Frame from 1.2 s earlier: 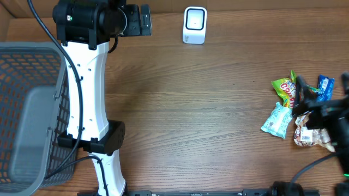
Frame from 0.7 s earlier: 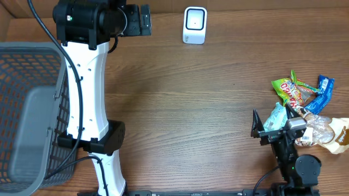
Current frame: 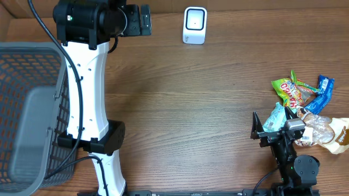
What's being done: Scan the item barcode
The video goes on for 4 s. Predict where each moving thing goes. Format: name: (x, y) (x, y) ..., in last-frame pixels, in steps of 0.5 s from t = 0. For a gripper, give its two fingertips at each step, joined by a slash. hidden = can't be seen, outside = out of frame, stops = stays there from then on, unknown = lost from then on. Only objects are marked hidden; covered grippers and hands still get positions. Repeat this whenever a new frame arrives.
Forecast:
robot's left gripper: (112, 25)/(146, 21) (115, 29)/(148, 26) (97, 67)/(131, 64) (80, 88)/(114, 84) (86, 115)/(116, 110) (88, 118)/(118, 114) stops

